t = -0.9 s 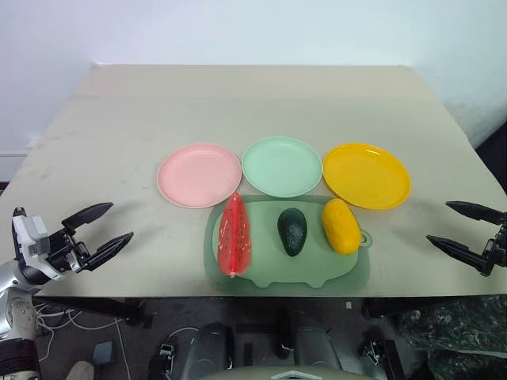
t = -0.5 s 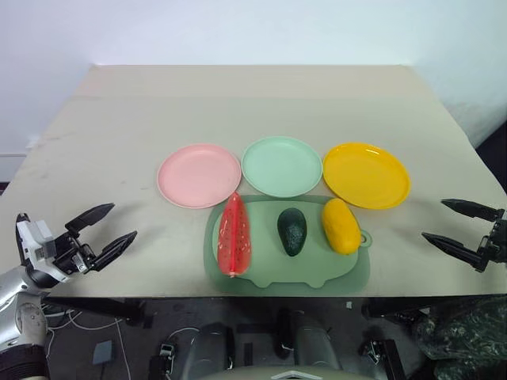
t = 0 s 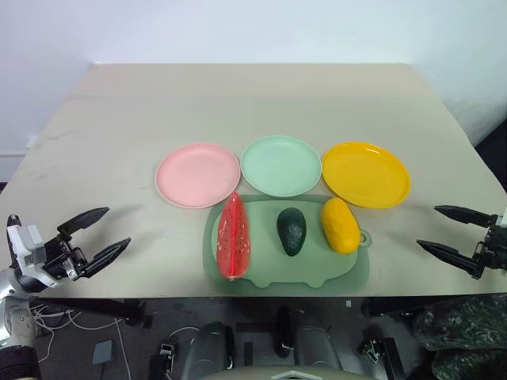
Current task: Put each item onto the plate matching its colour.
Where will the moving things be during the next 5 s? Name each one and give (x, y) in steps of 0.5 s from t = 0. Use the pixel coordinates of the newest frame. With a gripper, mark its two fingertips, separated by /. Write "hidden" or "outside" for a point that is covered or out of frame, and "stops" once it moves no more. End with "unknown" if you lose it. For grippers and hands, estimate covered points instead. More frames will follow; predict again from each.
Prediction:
yellow mango: (341, 226) (341, 226) (339, 220) (337, 215) (344, 189) (360, 167) (360, 175) (368, 172) stops
left gripper: (110, 208)/(131, 238) (126, 206)/(146, 238) (135, 204)/(154, 236) (144, 203)/(163, 234) (148, 199)/(167, 230) (151, 199)/(169, 229) (149, 203)/(168, 233) (150, 201)/(169, 231) (153, 199)/(171, 230) (159, 201)/(175, 232) (164, 203)/(180, 234)
right gripper: (433, 207)/(417, 241) (387, 204)/(372, 234) (366, 205)/(351, 232) (345, 205)/(331, 230) (344, 184)/(328, 205) (358, 161)/(343, 181) (378, 160)/(353, 175) (377, 179)/(356, 203) (368, 193)/(352, 223) (334, 201)/(319, 226) (300, 209)/(286, 230)

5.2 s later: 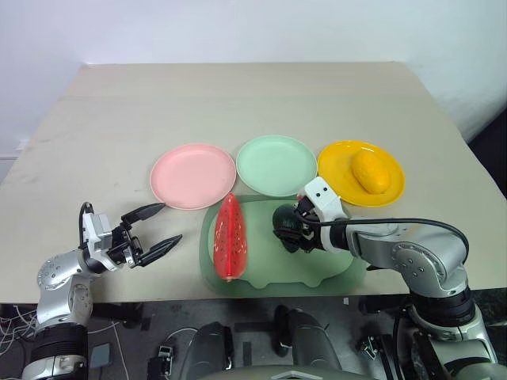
dark green avocado: (287, 227) (281, 188) (279, 162) (280, 165) (280, 165) (280, 165) (283, 164) stops
red watermelon slice: (230, 237) (230, 237) (230, 237) (230, 237) (230, 237) (230, 237) (234, 236) (238, 238) (237, 238) (237, 220) (233, 165)
left gripper: (166, 204)/(182, 235) (166, 204)/(182, 234) (163, 206)/(180, 236) (155, 202)/(173, 234) (156, 192)/(170, 226) (202, 173)/(194, 214) (254, 196)/(226, 229) (258, 229)/(224, 249) (258, 230)/(226, 250) (252, 216)/(233, 233) (244, 150)/(240, 179)
right gripper: (286, 212)/(273, 231) (279, 177)/(267, 193) (286, 150)/(272, 165) (330, 156)/(309, 175) (391, 189)/(375, 230) (385, 196)/(372, 233) (383, 210)/(363, 245) (394, 227)/(368, 260) (386, 241)/(362, 278) (382, 231)/(360, 268) (374, 223)/(354, 258)

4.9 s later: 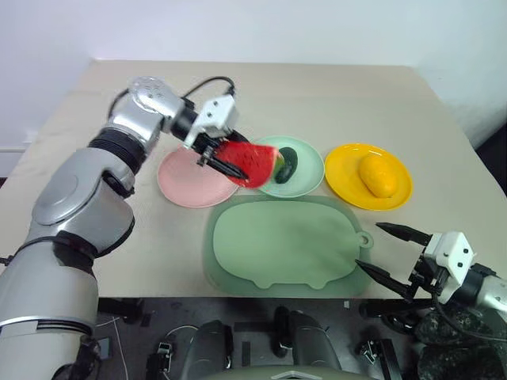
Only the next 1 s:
red watermelon slice: (242, 162) (199, 175) (200, 173)
left gripper: (253, 147)/(248, 177) (208, 162)/(207, 188) (204, 142)/(205, 173)
right gripper: (375, 224)/(355, 260) (368, 217)/(349, 253) (363, 218)/(345, 253)

